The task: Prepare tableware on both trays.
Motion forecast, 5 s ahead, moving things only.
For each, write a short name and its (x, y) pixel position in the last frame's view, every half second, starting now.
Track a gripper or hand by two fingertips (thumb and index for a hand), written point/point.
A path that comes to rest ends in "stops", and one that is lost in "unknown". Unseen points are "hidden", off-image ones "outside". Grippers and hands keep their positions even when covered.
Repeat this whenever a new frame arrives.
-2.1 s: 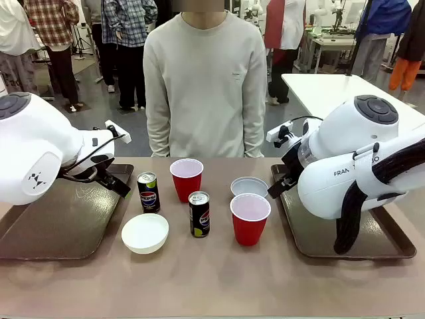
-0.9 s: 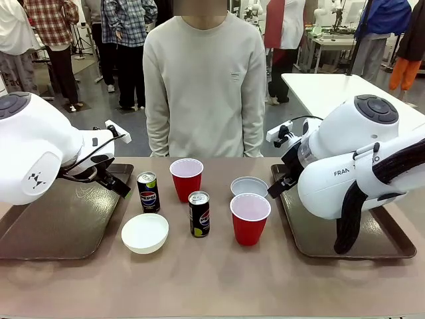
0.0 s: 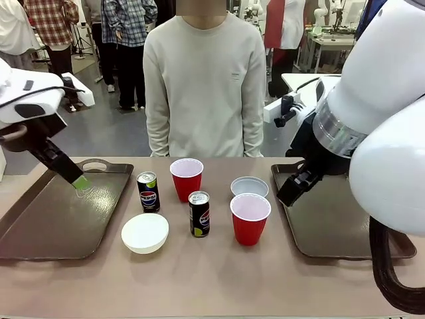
red plastic cup: (250, 219) (250, 219) (250, 219) (250, 219) (250, 219) (250, 219) (250, 219) (250, 219) (251, 217) (236, 165) (209, 84)
hand on the right: outside outside outside outside outside (240, 142)/(240, 154) (240, 156)/(251, 166) (234, 181)/(267, 192) (226, 197)/(273, 213) (230, 151)/(245, 168) (226, 72)/(194, 94)
robot's left gripper: (81, 184)/(57, 163) (88, 190)/(66, 172) (39, 172)/(38, 183) outside outside outside outside outside outside outside (100, 199)/(73, 195)
robot's right gripper: (313, 177)/(284, 201) (300, 171)/(270, 190) (365, 153)/(346, 136) outside outside outside outside outside outside outside outside

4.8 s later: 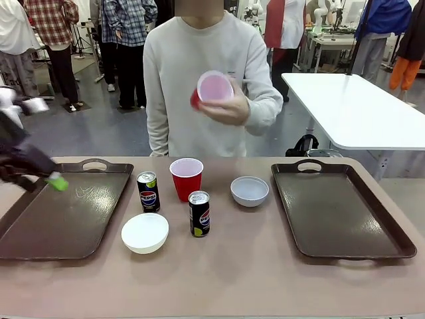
red plastic cup: (212, 91) (203, 74) (303, 159) (339, 175) stops
black Pepsi can: (149, 193) (149, 193) (149, 193) (149, 193) (149, 193) (149, 193) (149, 193) (149, 193) (149, 193) (160, 147) (189, 83)
white bowl: (145, 233) (145, 233) (145, 233) (145, 233) (145, 233) (145, 233) (149, 233) (144, 221) (135, 200) (94, 225) (80, 232)
hand on the left: outside outside outside outside outside outside outside (153, 148)/(152, 157) (161, 185)/(138, 189) (168, 141)/(159, 151) (202, 79)/(183, 76)
hand on the right: (230, 78)/(201, 103) (220, 63)/(185, 82) (283, 144)/(326, 152) (322, 165)/(362, 161) (313, 148)/(317, 142) outside outside outside outside outside outside
robot's left gripper: (61, 189)/(36, 192) (135, 210)/(109, 198) (142, 213)/(115, 200) (137, 224)/(112, 211) (137, 236)/(124, 230) (135, 232)/(132, 231) (136, 229)/(135, 228) (130, 217)/(130, 217) (121, 197)/(120, 196) (77, 227)/(76, 226) (74, 219)/(73, 219)

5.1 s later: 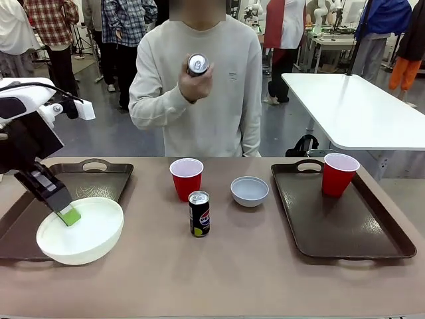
black Pepsi can: (197, 67) (156, 104) (102, 157) (83, 179) (79, 184) stops
white bowl: (80, 231) (83, 232) (89, 231) (47, 257) (26, 269) (30, 255) (42, 200) (44, 209) (52, 212) (61, 214) (68, 217)
hand on the left: (212, 64)/(188, 56) (170, 102)/(146, 101) (115, 156)/(91, 162) (95, 173)/(67, 178) outside outside outside outside outside outside outside
robot's left gripper: (73, 220)/(73, 220) (78, 191)/(77, 190) (82, 196)/(81, 196) (11, 263)/(10, 262) (11, 253)/(10, 252) (11, 246)/(9, 245) (21, 196)/(19, 196) (24, 204)/(22, 204) (40, 218)/(38, 218) (50, 210)/(49, 210) (65, 214)/(41, 213)

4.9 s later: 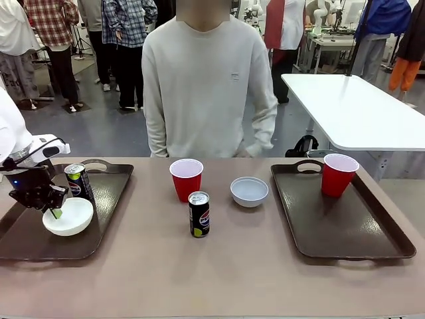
black Pepsi can: (199, 214) (199, 214) (199, 214) (206, 197) (207, 155) (197, 92) (195, 80) (213, 112) (286, 145) (305, 172) (306, 177)
hand on the right: (234, 156)/(240, 161) (214, 173)/(224, 187) (194, 191)/(208, 213) (200, 182)/(217, 203) (207, 147)/(208, 160) (208, 87)/(184, 92) (204, 74)/(182, 83) (223, 108)/(204, 112) (275, 148)/(290, 151) (295, 174)/(316, 172) (293, 160)/(302, 156)
robot's left gripper: (68, 213)/(37, 211) (46, 216)/(21, 215) (21, 214)/outside (9, 195)/(1, 219) (8, 152)/(17, 191) (4, 153)/(13, 192) stops
robot's right gripper: outside outside outside outside outside outside (418, 191)/(386, 184) (337, 166)/(301, 166) (405, 186)/(371, 185) outside outside

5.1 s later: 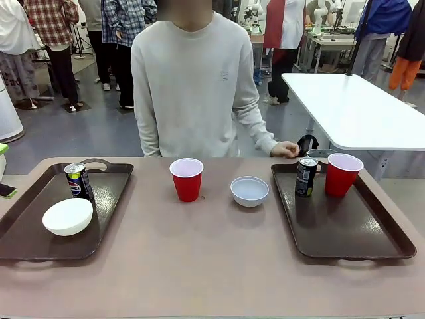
red plastic cup: (187, 179) (187, 179) (187, 179) (187, 179) (187, 179) (187, 179) (171, 173) (145, 168) (99, 169) stops
hand on the left: outside outside outside outside (167, 156)/(159, 160) (182, 163)/(164, 178) (175, 160)/(152, 174) (157, 157)/(131, 166) (117, 167)/(92, 163) outside outside
robot's right gripper: outside (395, 174)/(356, 180) (326, 157)/(290, 160) (339, 155)/(302, 160) (309, 167)/(276, 170) (285, 168)/(254, 171) (352, 179)/(316, 184) (342, 192)/(308, 198) (327, 190)/(294, 197) (276, 153)/(245, 156) (280, 156)/(248, 159)

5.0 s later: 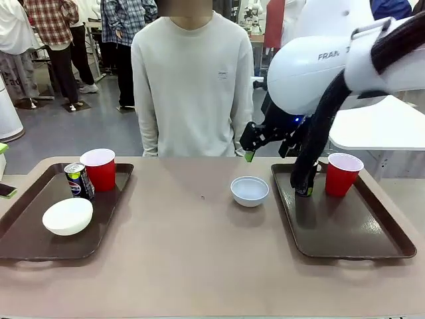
blue-grey bowl: (250, 191) (250, 191) (250, 191) (250, 191) (250, 191) (248, 191) (274, 193) (300, 195) (320, 196) (317, 198) (314, 203)
robot's right gripper: (280, 156)/(248, 159) (275, 175)/(246, 175) (272, 175)/(251, 174) (276, 183)/(253, 182) (271, 191)/(257, 191) (267, 191)/(262, 191) (266, 188)/(265, 188) (315, 179)/(314, 179) (340, 195)/(338, 195) (338, 194)/(337, 194) (329, 208)/(328, 208)

